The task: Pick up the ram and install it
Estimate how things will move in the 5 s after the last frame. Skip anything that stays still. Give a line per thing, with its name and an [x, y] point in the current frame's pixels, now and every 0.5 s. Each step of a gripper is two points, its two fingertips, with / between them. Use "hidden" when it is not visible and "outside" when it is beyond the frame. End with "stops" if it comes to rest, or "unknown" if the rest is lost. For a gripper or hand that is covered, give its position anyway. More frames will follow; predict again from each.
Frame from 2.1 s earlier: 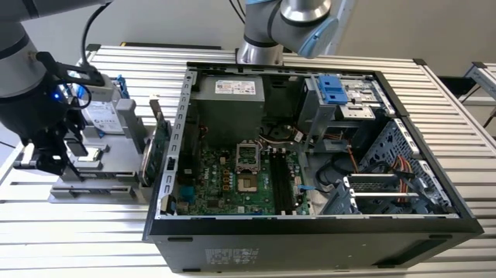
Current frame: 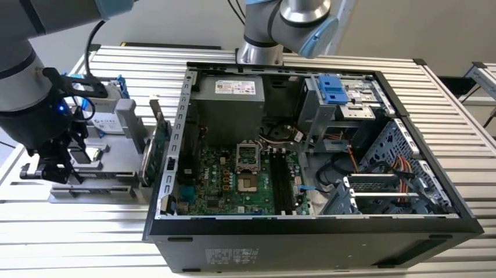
gripper: [86, 149]/[67, 192] [87, 150]/[68, 193] [88, 152]/[69, 194] [90, 154]/[71, 196] [91, 155]/[73, 198] [92, 157]/[74, 199] [93, 159]/[76, 201] [95, 161]/[77, 202] [96, 162]/[79, 204] stops

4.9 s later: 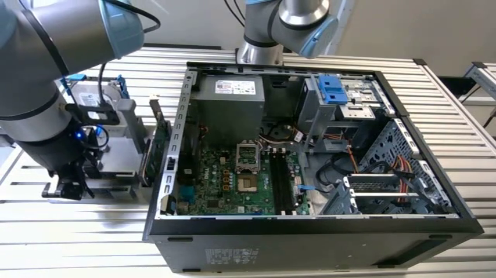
gripper: [97, 165]/[81, 206] [98, 166]/[82, 207] [98, 167]/[82, 208] [98, 167]/[82, 208] [98, 167]/[82, 208] [98, 168]/[82, 209] [98, 168]/[82, 209] [98, 168]/[82, 209] [98, 168]/[82, 209] [93, 191]/[93, 191] [93, 191]/[93, 191]

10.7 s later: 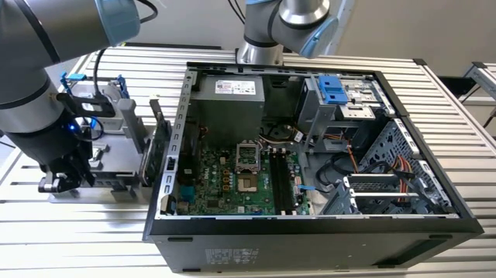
RAM stick: [84, 183] [84, 182] [83, 180] [82, 179] [82, 178] [81, 177] [80, 176] [80, 175] [79, 173] [77, 172] [76, 170]
gripper: [87, 183]/[87, 183] [87, 182]/[87, 182] [85, 181]/[85, 181] [85, 180]/[85, 180] [84, 179]/[84, 179] [83, 178]/[83, 178] [83, 177]/[83, 177] [81, 176]/[81, 176] [80, 174]/[80, 174] [78, 172]/[78, 172] [77, 170]/[77, 170]

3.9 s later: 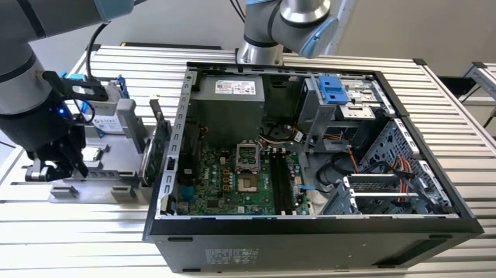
RAM stick: [79, 174] [78, 172] [76, 170] [75, 168] [73, 166] [71, 163] [70, 161] [68, 158] [66, 155] stops
gripper: [80, 174]/[80, 174] [79, 172]/[79, 172] [77, 170]/[77, 170] [75, 168]/[75, 168] [73, 165]/[73, 165] [71, 163]/[71, 163] [69, 160]/[69, 160] [67, 157]/[67, 157] [65, 154]/[65, 154] stops

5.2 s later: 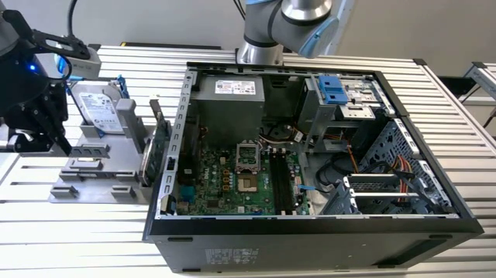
RAM stick: [64, 151] [63, 150] [61, 149] [60, 148] [59, 145] [57, 143] [56, 141] [54, 139] [53, 136] [51, 134] [49, 131]
gripper: [62, 151]/[62, 151] [62, 151]/[62, 151] [61, 149]/[61, 149] [59, 147]/[59, 147] [57, 144]/[57, 144] [55, 142]/[55, 142] [54, 141]/[54, 141] [53, 139]/[53, 139] [51, 136]/[51, 136] [48, 133]/[48, 133] [47, 131]/[47, 131]

